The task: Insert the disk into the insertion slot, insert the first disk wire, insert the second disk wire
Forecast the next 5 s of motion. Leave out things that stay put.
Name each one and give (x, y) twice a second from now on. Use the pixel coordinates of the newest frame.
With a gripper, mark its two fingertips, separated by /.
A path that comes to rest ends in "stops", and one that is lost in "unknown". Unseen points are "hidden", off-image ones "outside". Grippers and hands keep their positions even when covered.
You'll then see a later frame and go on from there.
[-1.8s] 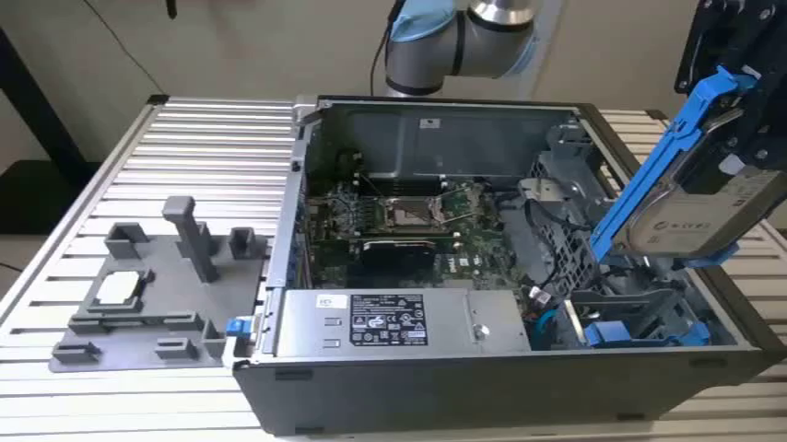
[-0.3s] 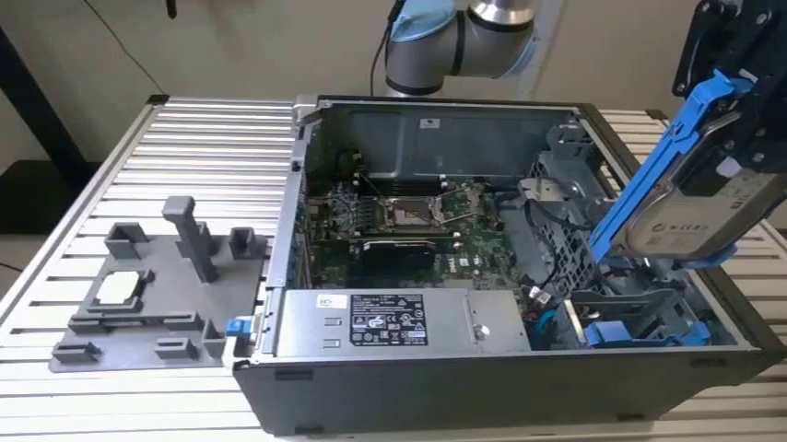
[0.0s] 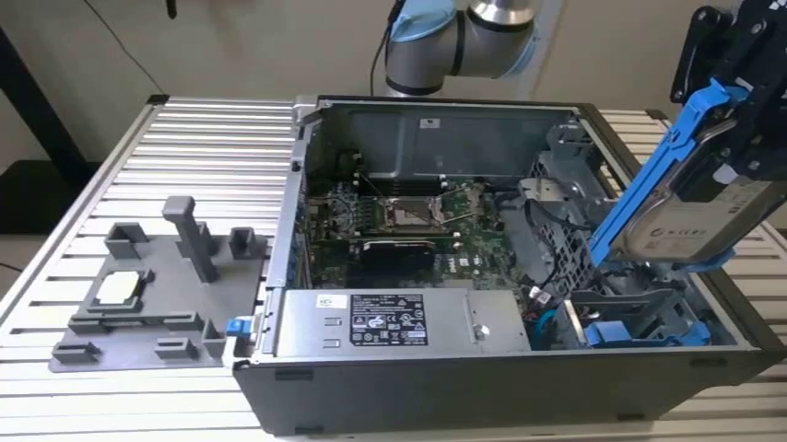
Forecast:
hard disk in blue caddy: (708, 187) (705, 198) (700, 208) (696, 218) (693, 225) (689, 232) (683, 239) (679, 244) (676, 247) stops
gripper: (673, 177)/(692, 199) (669, 187)/(687, 210) (664, 198)/(682, 220) (661, 207)/(678, 229) (657, 215)/(674, 238) (653, 222)/(671, 245) (650, 230)/(668, 252) (647, 236)/(664, 258) (644, 240)/(661, 263) (643, 244)/(660, 266) (640, 249)/(656, 271)

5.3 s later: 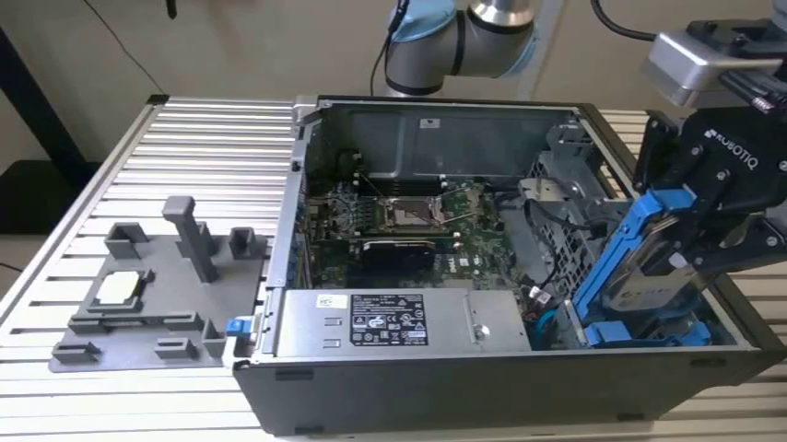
hard disk in blue caddy: (671, 253) (675, 248) (680, 245) (682, 243) (682, 246) (679, 248) (676, 251) (674, 253) (680, 249) (685, 245) (689, 243)
gripper: (639, 249)/(655, 271) (644, 241)/(661, 264) (647, 236)/(664, 258) (651, 236)/(668, 258) (650, 239)/(667, 262) (647, 243)/(664, 265) (644, 248)/(660, 270) (642, 249)/(658, 271) (647, 239)/(664, 261) (649, 233)/(666, 256) (659, 235)/(676, 257)

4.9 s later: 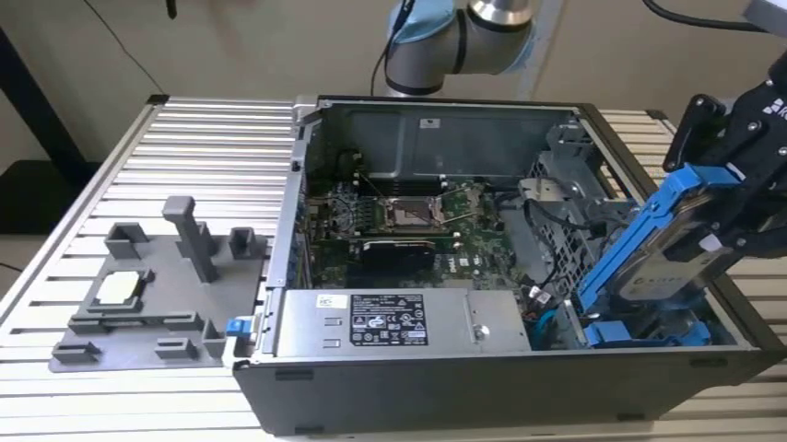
hard disk in blue caddy: (690, 242) (687, 246) (684, 250) (681, 254) (678, 259) (662, 277) (638, 306) (614, 334) stops
gripper: (658, 234)/(676, 257) (656, 239)/(673, 262) (652, 246)/(669, 268) (647, 252)/(664, 274) (641, 257)/(656, 279) (633, 257)/(648, 278) (628, 261)/(642, 283) (628, 254)/(647, 283) (638, 243)/(658, 272) (652, 244)/(674, 273) (668, 244)/(690, 272)

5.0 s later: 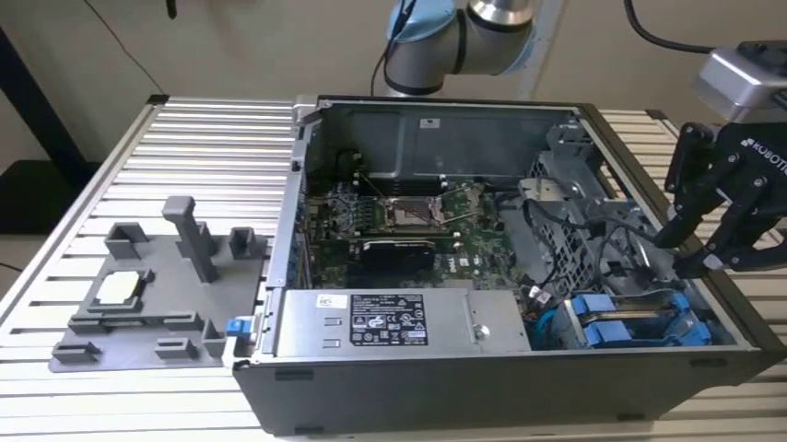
gripper: (668, 244)/(690, 272) (676, 240)/(699, 267) (674, 236)/(697, 262) (675, 236)/(698, 262) (675, 234)/(698, 260) (675, 231)/(698, 257) (675, 229)/(698, 254) (676, 231)/(700, 256) (679, 232)/(704, 257) stops

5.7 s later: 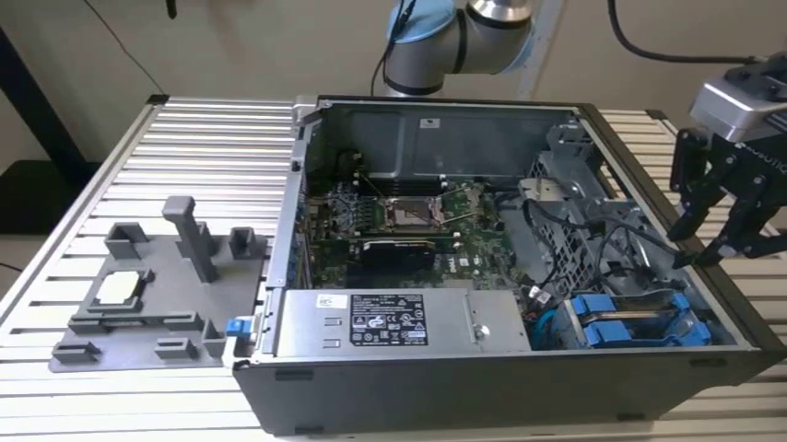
black disk cable: (635, 238) (635, 238) (635, 238) (635, 238) (635, 238) (634, 238) (633, 238) (630, 240) (627, 242) (623, 245) (620, 247)
gripper: (679, 237)/(705, 261) (677, 240)/(703, 265) (676, 243)/(702, 267) (677, 244)/(701, 266) (681, 248)/(696, 263) (683, 251)/(693, 260) (683, 253)/(691, 260) (680, 257)/(688, 264) (679, 260)/(686, 267) (676, 263)/(684, 271) (666, 266)/(673, 273)

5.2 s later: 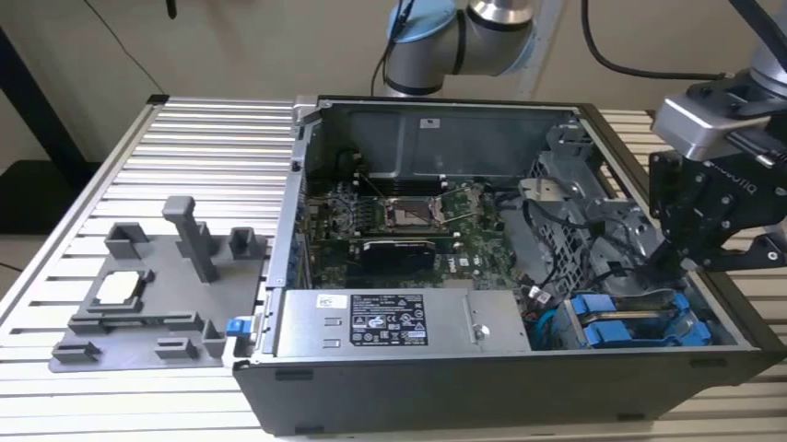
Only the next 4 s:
gripper: (661, 266)/(668, 274) (649, 268)/(656, 276) (647, 269)/(654, 277) (652, 278)/(660, 287) (657, 286)/(664, 295) (654, 281)/(661, 290) stops

